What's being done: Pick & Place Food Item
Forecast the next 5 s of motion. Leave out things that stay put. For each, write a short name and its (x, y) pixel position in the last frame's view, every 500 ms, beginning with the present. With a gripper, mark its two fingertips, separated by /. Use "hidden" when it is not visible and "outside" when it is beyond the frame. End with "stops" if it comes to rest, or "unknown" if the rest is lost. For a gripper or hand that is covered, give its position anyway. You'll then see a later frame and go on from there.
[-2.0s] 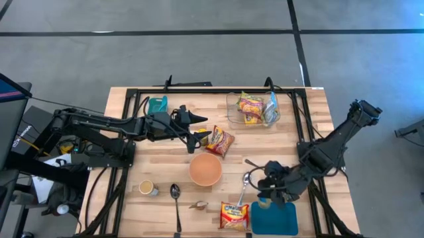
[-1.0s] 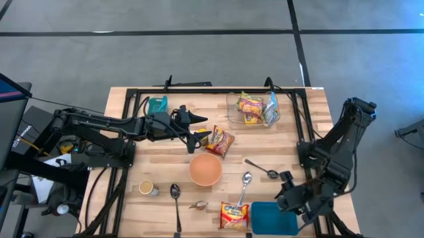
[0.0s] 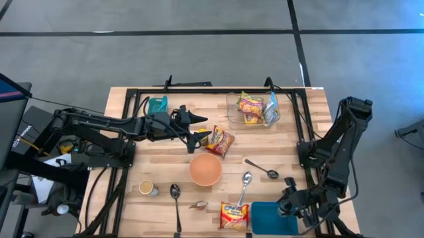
robot's right gripper: (282, 215)/(278, 204) (280, 216)/(276, 205) (281, 219)/(277, 209) (282, 217)/(278, 207) (282, 218)/(278, 205) (283, 219)/(278, 206) (283, 221)/(278, 209) (283, 221)/(278, 209) (284, 220)/(278, 207) (281, 212)/(277, 200) (277, 202)/(275, 193)

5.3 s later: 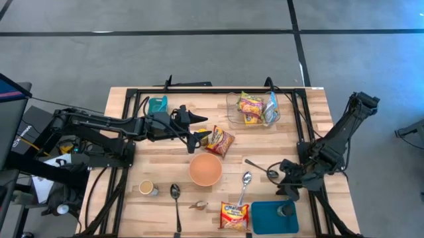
robot's right gripper: (276, 194)/(278, 188) (276, 178)/(278, 175) (282, 171)/(283, 170) (288, 177)/(288, 177) (290, 180)/(290, 180) (291, 184)/(294, 182) (288, 188)/(298, 182) (287, 190)/(297, 184) (287, 190)/(296, 185) (285, 193)/(294, 187) (286, 195)/(295, 190)

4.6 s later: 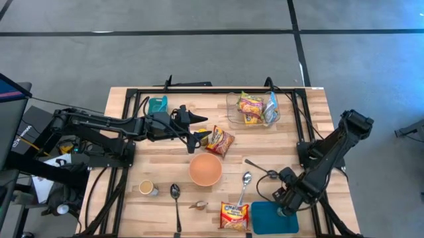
dark spice bottle with green label: hidden hidden hidden hidden hidden hidden (278, 193) (271, 199) (268, 213) (268, 214) hidden
robot's right gripper: (284, 194)/(293, 188) (286, 195)/(295, 190) (288, 194)/(293, 191) (288, 194)/(293, 191) (288, 194)/(293, 191) (286, 190)/(289, 185) (281, 186)/(283, 181) (268, 199)/(268, 193) (267, 212)/(267, 206) stops

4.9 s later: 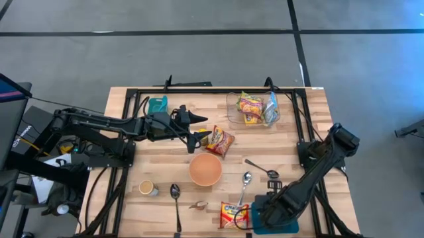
robot's right gripper: (270, 211)/(270, 205) (270, 211)/(270, 205) (270, 212)/(270, 206) (271, 213)/(271, 205) (271, 214)/(271, 204) (271, 217)/(270, 206) (273, 218)/(271, 207) (269, 218)/(267, 211) (263, 212)/(263, 212) (251, 196)/(251, 196) (239, 176)/(239, 176)

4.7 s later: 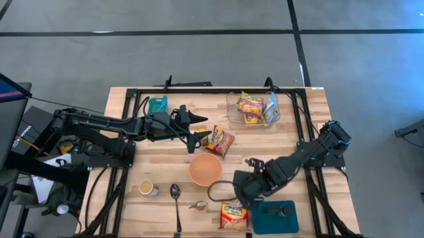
robot's left gripper: (208, 119)/(211, 131) (208, 119)/(211, 131) (208, 119)/(211, 131) (208, 119)/(211, 131) (208, 119)/(211, 131) (208, 122)/(212, 131) (208, 122)/(212, 129) (205, 103)/(211, 110) (198, 116)/(204, 125) (186, 124)/(191, 134) (188, 129)/(193, 139)
robot's right gripper: (245, 186)/(245, 186) (236, 170)/(236, 170) (236, 168)/(236, 168) (239, 165)/(239, 165) (248, 157)/(248, 157) (247, 155)/(247, 155) stops

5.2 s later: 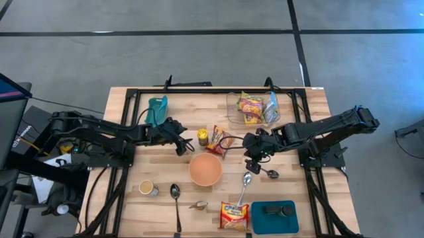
robot's left gripper: (187, 130)/(192, 139) (187, 132)/(191, 141) (189, 134)/(193, 143) (194, 133)/(198, 145) (198, 135)/(202, 148) (204, 135)/(208, 148) (203, 133)/(207, 144) (204, 135)/(207, 144) (204, 135)/(207, 143) (204, 136)/(207, 143) (204, 131)/(207, 139)

